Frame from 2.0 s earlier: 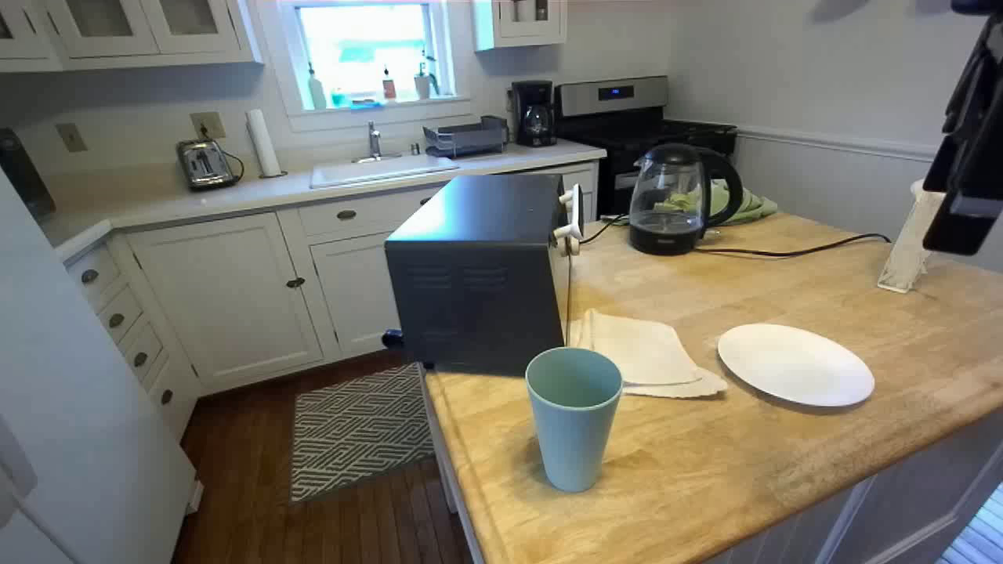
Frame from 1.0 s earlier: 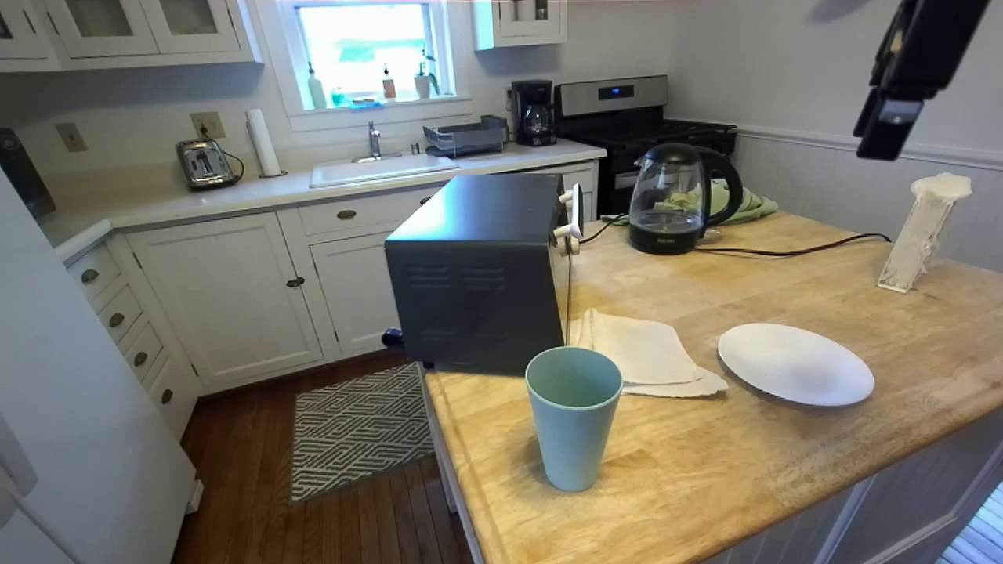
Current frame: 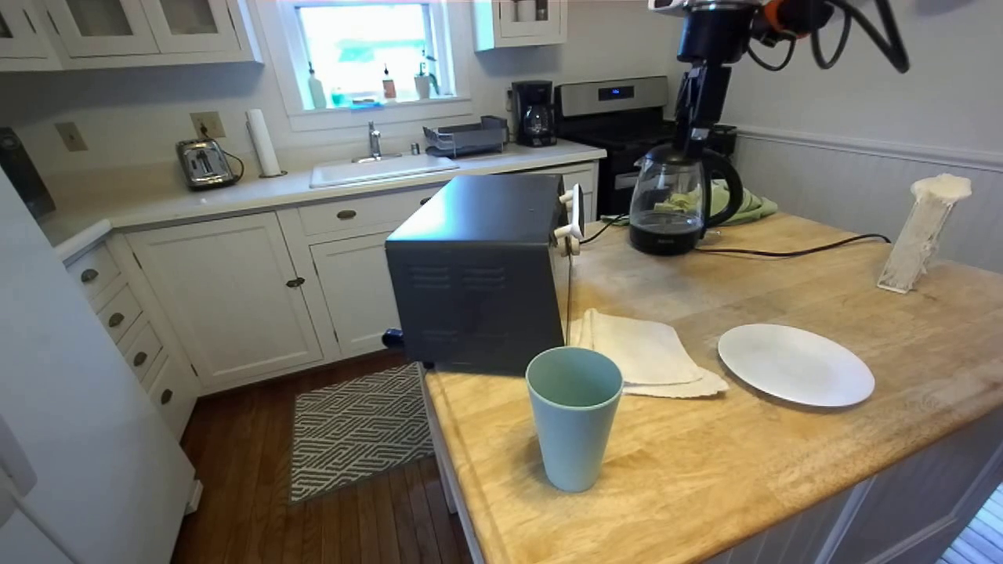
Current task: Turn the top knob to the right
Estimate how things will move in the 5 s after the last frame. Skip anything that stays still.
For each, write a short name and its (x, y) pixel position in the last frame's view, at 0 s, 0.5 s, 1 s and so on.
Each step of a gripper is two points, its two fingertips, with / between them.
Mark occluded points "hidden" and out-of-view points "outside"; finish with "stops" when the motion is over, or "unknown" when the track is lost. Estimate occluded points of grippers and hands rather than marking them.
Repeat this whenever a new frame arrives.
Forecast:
gripper: (679, 150)/(690, 159) (668, 153)/(677, 162) (646, 171)/(651, 181) (607, 170)/(604, 183) (588, 182)/(583, 196) (577, 192)/(571, 203) (575, 193)/(569, 201) (575, 199)/(570, 205) (576, 199)/(571, 205) (578, 201)/(572, 204) (584, 203)/(577, 202)

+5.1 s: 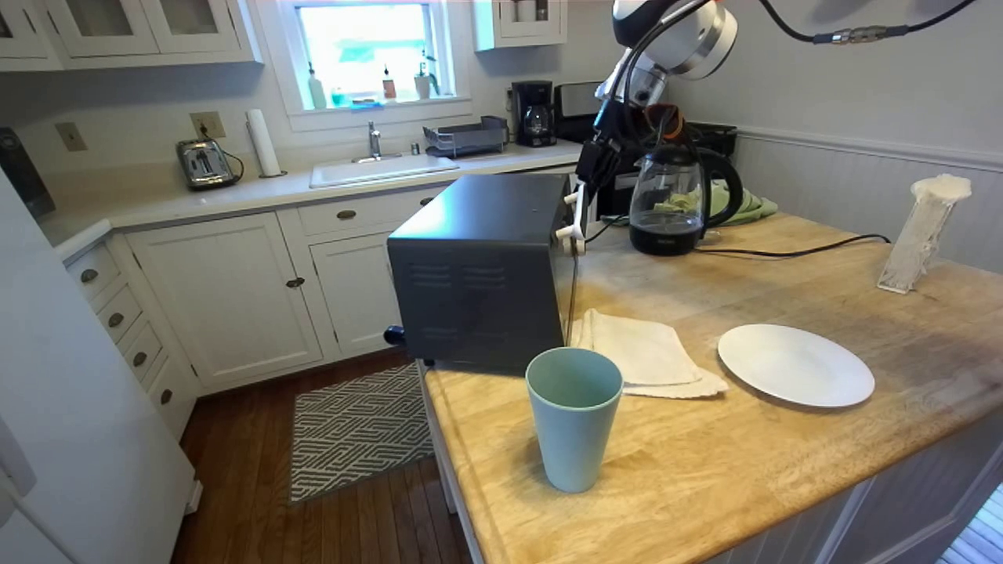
gripper: (585, 204)/(577, 202) (588, 199)/(574, 193) (586, 176)/(571, 174) (591, 158)/(583, 169) (599, 149)/(595, 173) (604, 146)/(601, 173) (603, 168)/(599, 197) (607, 176)/(597, 206) (608, 180)/(596, 210) (604, 184)/(592, 214) (594, 183)/(584, 209)

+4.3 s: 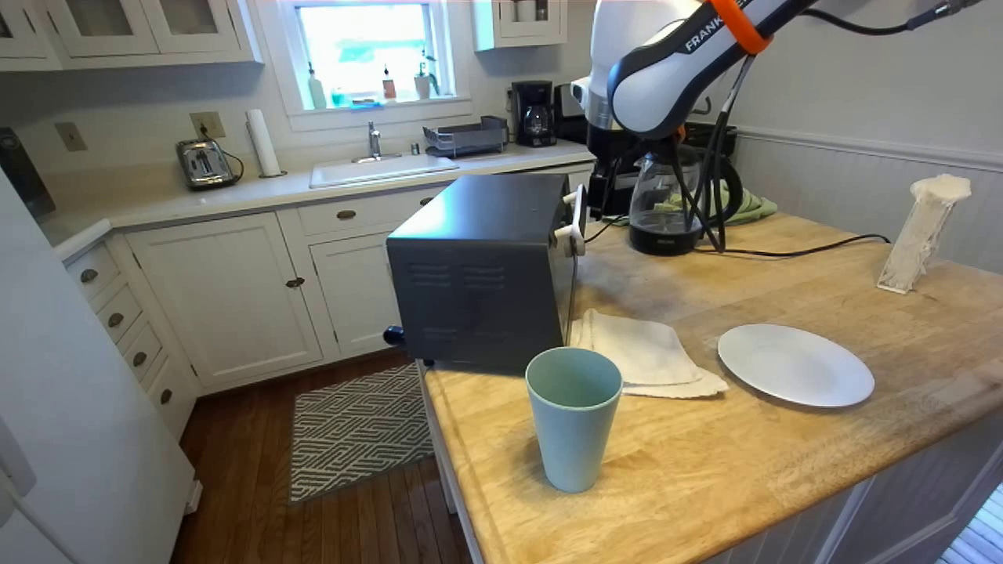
gripper: (606, 183)/(594, 213) (599, 186)/(588, 213) (586, 173)/(574, 197) (583, 172)/(572, 193) (589, 178)/(580, 198) (592, 185)/(585, 202) (589, 194)/(585, 212) (586, 199)/(584, 217) (585, 185)/(583, 201) (586, 191)/(584, 205) (581, 196)/(579, 209)

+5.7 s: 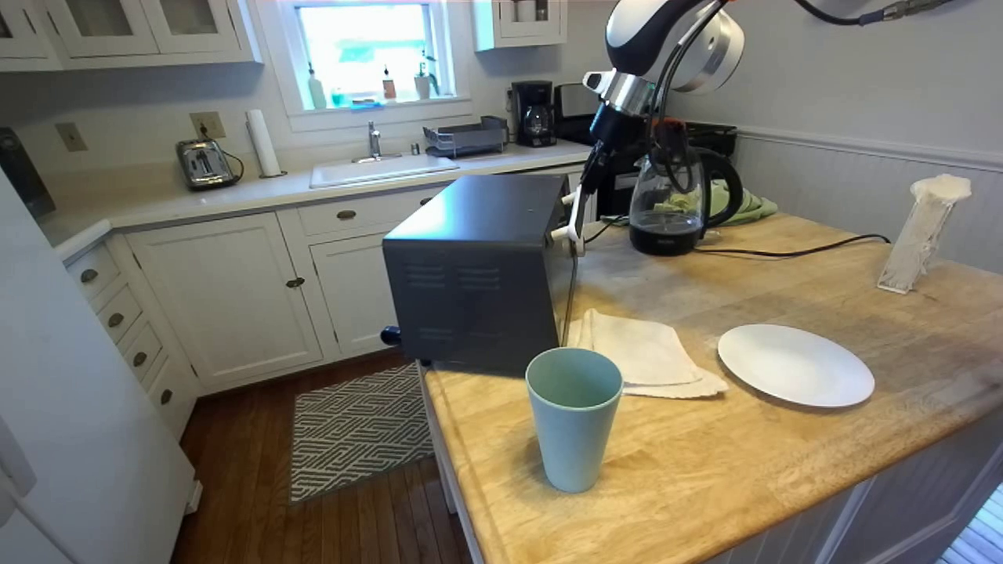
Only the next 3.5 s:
gripper: (577, 200)/(576, 208) (585, 203)/(582, 206) (591, 207)/(587, 205) (591, 204)/(584, 199) (592, 186)/(585, 192) (604, 132)/(595, 144) (669, 93)/(656, 102) (706, 74)/(688, 81)

